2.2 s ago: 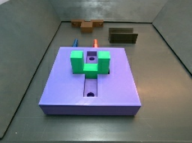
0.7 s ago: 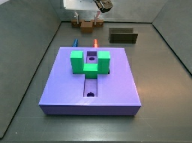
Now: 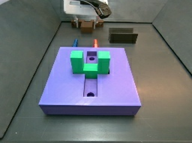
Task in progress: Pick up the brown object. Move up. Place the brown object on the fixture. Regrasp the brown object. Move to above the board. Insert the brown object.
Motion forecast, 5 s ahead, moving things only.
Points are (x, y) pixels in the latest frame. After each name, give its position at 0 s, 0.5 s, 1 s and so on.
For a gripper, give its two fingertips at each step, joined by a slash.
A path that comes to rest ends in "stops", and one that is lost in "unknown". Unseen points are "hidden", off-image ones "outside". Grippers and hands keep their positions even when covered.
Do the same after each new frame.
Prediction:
brown T-shaped block: (87, 25) (87, 25) (87, 25) (86, 26) (86, 26) (87, 25) (87, 22) (88, 17) (93, 16) (102, 15) (111, 15)
gripper: (94, 28)/(78, 27) (93, 30)/(78, 28) (93, 31)/(77, 30) (89, 31)/(82, 30) (89, 31)/(82, 31) (89, 31)/(82, 30) (90, 25)/(82, 24) (89, 21)/(82, 21) (95, 21)/(88, 21) (104, 18)/(97, 18) (113, 14)/(105, 14)

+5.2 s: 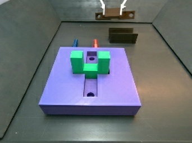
brown T-shaped block: (114, 14) (118, 20) (123, 25) (125, 29) (124, 29) stops
gripper: (116, 14)/(108, 15) (125, 17)/(115, 17) (130, 24)/(121, 25) (131, 28)/(122, 28) (136, 27)/(117, 28) (139, 20)/(119, 22) (141, 16)/(120, 18) (141, 15)/(121, 17) (140, 15)/(120, 17) (140, 14)/(118, 16) (138, 17)/(117, 19)

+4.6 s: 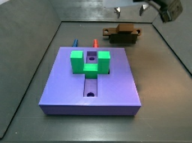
brown T-shaped block: (123, 30) (123, 30) (123, 30) (123, 30) (123, 30) (123, 30) (123, 30) (122, 30) (121, 29) (121, 28) (121, 26)
gripper: (140, 14)/(118, 16) (137, 19)/(117, 21) (135, 25)/(115, 26) (132, 29)/(114, 28) (134, 30)/(115, 29) (134, 29)/(115, 28) (133, 29)/(115, 29) (128, 29)/(120, 29) (127, 28)/(119, 27) (127, 28)/(118, 27) (129, 16)/(121, 15)

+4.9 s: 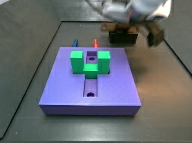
brown T-shaped block: (121, 26) hidden hidden hidden (97, 0) (95, 0) (93, 0) (92, 0) (91, 0) (91, 0) (93, 0)
gripper: (128, 24)/(119, 23) outside outside outside outside outside outside outside outside outside outside

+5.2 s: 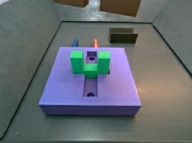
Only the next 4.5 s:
brown T-shaped block: (95, 0) (99, 4) (103, 11) (105, 22) (99, 36) (87, 47) (87, 54) (88, 62) (90, 66) (92, 68)
gripper: outside outside outside outside (99, 18)/(98, 11) (87, 32)/(87, 25) (89, 44)/(89, 36) (89, 52)/(90, 43) (91, 52)/(92, 44) (93, 58)/(94, 49)

